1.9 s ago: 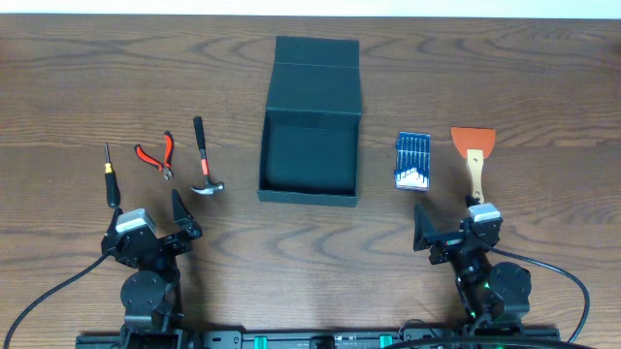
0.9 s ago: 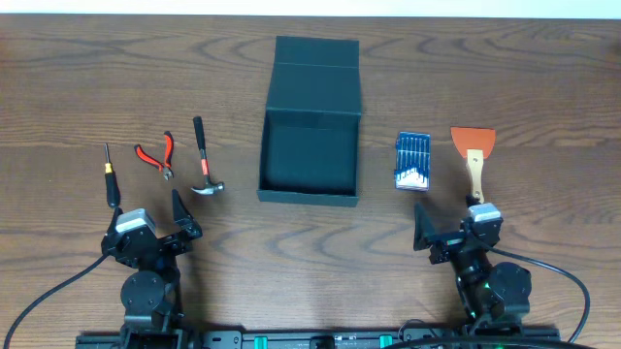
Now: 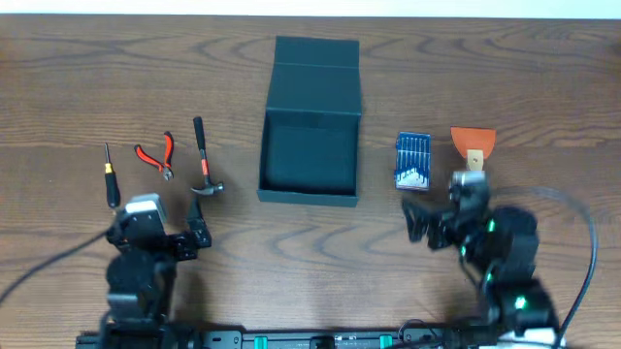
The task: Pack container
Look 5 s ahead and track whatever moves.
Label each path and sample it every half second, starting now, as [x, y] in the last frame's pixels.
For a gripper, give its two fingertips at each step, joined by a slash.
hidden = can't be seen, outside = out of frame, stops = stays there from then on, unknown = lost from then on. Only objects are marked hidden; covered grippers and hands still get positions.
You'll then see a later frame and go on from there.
orange scraper with wooden handle: [474, 161] [474, 161] [474, 161] [474, 161] [474, 161] [473, 161] [471, 160] [460, 149] [410, 99] [338, 72] [313, 110]
left gripper: [136, 204]/[196, 198] [176, 164]/[201, 189] [199, 139]/[203, 183] [198, 136]/[200, 179] stops
right gripper: [405, 201]/[454, 190] [425, 141]/[447, 158] [439, 112]/[454, 141] [444, 130]/[480, 147] [449, 148]/[506, 152] [453, 149]/[505, 155] [460, 152]/[487, 156] [454, 145]/[471, 147] [410, 105]/[426, 101] [349, 89]/[362, 78] [331, 121]/[333, 106]

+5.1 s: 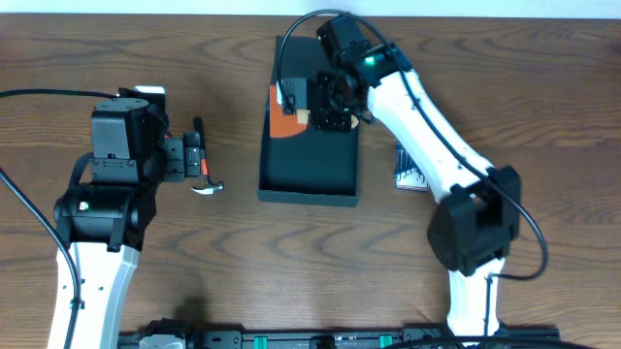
orange scraper with wooden handle: [309, 117] [310, 132] [310, 141] stops
blue precision screwdriver set: [412, 161] [412, 161] [412, 161] [412, 161] [412, 161] [412, 161] [412, 161] [411, 158] [391, 150] [342, 132] [319, 147]
right gripper: [327, 127]/[327, 111] [327, 139]/[327, 123] [323, 148]/[323, 132] [376, 120]/[403, 121] [429, 92]/[482, 110] [389, 142]/[447, 149] [391, 157]/[447, 162] [395, 151]/[435, 156] [381, 149]/[414, 146] [346, 145]/[363, 121] [334, 159]/[337, 129]

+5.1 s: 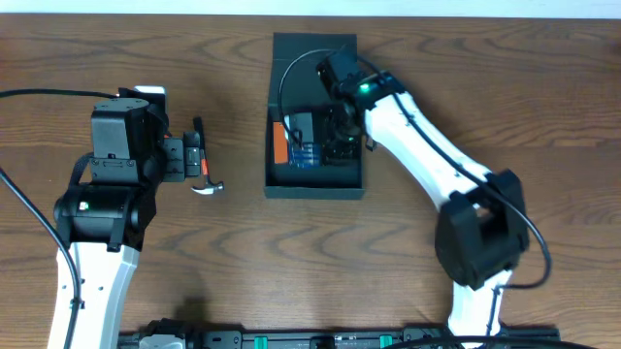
blue precision screwdriver set: [319, 155] [323, 166] [323, 173] stops
small claw hammer: [204, 158] [204, 158] [204, 158] [204, 158] [204, 158] [204, 158] [204, 158] [205, 158] [206, 158] [207, 144] [218, 80]
left gripper: [196, 134]/[197, 175] [196, 134]/[197, 175] [196, 131]/[197, 174] [211, 114]/[214, 156] [212, 124]/[227, 152] [190, 157]/[229, 156] [182, 174]/[230, 166] [189, 170]/[224, 165] [195, 166]/[218, 164] [201, 152]/[214, 153] [207, 101]/[221, 106]
right gripper: [336, 166]/[337, 136] [337, 178]/[337, 149] [331, 155]/[330, 114] [348, 87]/[338, 33] [448, 66]/[506, 84] [450, 65]/[512, 88] stops

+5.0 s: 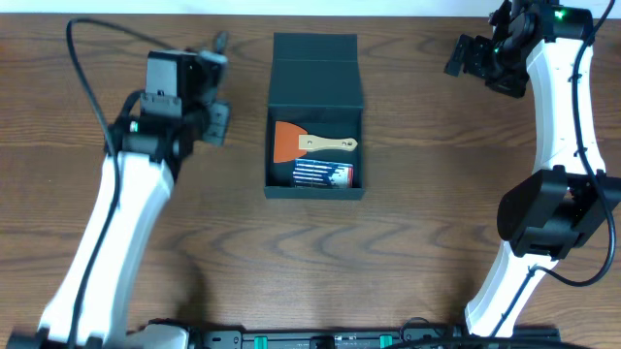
small claw hammer: [211, 80] [303, 112] [331, 139] [323, 138] [315, 145] stops
left gripper: [201, 103]/[215, 107] [287, 116]/[294, 127] [320, 136]/[323, 148] [315, 136]/[319, 146] [305, 136]/[318, 162] [258, 100]/[274, 131] [146, 140]/[181, 141] [143, 151]/[190, 142] [150, 155]/[186, 147] [158, 156]/[178, 151] [177, 143]/[193, 145]

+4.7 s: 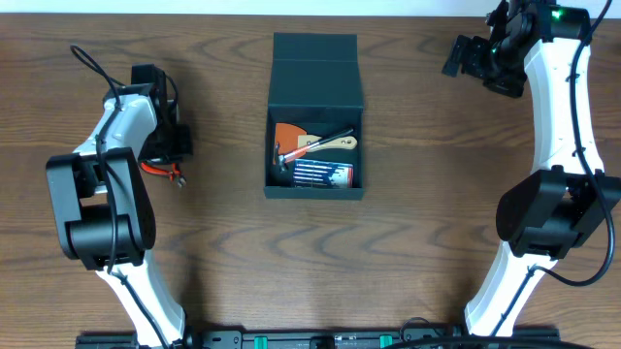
red-handled pliers: [164, 165] hidden hidden hidden hidden [318, 174] stops
left gripper: [160, 159]/[177, 153] [192, 130]/[207, 139] [297, 142]/[300, 159] [313, 161]/[313, 178] [317, 164]/[316, 181] [317, 160]/[315, 184] [207, 125]/[214, 153] [120, 152]/[147, 161] [80, 180]/[119, 174] [88, 181]/[126, 176] [85, 184]/[122, 180]

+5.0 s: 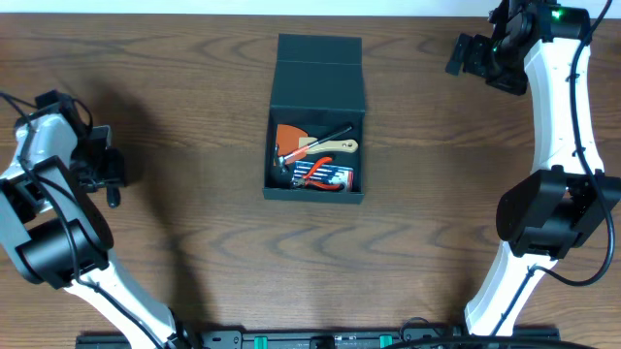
black and yellow screwdriver: [111, 177] [110, 178] [108, 177] [100, 163] [212, 140] [327, 123] [323, 145] [316, 155] stops
left gripper: [85, 184]/[122, 180] [101, 185]/[115, 184] [101, 184]/[114, 184] [94, 172]/[107, 171] [197, 146]/[205, 151] [303, 126]/[306, 137] [300, 129]/[307, 150] [232, 89]/[247, 107] [203, 71]/[212, 82] [226, 84]/[224, 92] [256, 88]/[254, 95]
right gripper: [451, 69]/[513, 90] [451, 69]/[513, 90] [451, 69]/[513, 90] [451, 69]/[513, 90] [451, 69]/[513, 90] [451, 69]/[513, 90] [451, 70]/[513, 90] [456, 62]/[502, 77] [426, 68]/[450, 77] [377, 84]/[386, 89] [362, 85]/[367, 92]

